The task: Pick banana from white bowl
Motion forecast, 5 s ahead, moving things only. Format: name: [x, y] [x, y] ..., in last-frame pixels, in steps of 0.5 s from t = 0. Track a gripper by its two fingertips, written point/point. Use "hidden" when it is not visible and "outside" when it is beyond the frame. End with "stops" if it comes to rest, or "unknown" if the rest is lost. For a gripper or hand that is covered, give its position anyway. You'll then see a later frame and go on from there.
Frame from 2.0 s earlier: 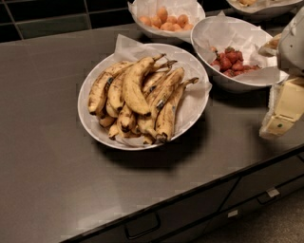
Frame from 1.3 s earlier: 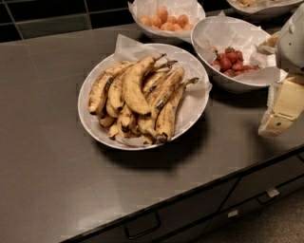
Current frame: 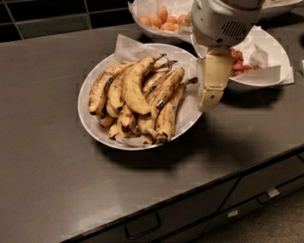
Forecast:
robot gripper: [203, 111]/[180, 32] [194, 104]/[160, 34] [174, 94]/[132, 28] [172, 93]/[130, 27] [164, 95]/[127, 35] [156, 97]/[124, 44] [149, 96]/[121, 47] [151, 91]/[123, 43] [156, 89]/[129, 42] [157, 88]/[132, 43] [154, 88]/[131, 46]

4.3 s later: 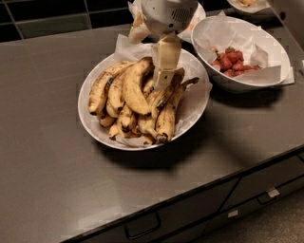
robot gripper: [158, 88]/[132, 42] [155, 88]/[131, 45] [152, 88]/[130, 48] [150, 87]/[129, 50] [149, 86]/[130, 51] [148, 85]/[132, 56] [147, 84]/[132, 58] [146, 83]/[132, 59] [144, 82]/[133, 63] stops

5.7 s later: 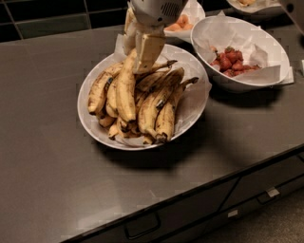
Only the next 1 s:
curved yellow banana: [128, 81] [129, 82] [134, 83]
robot gripper: [138, 73]/[128, 55] [141, 72]/[130, 53] [146, 73]/[137, 51]

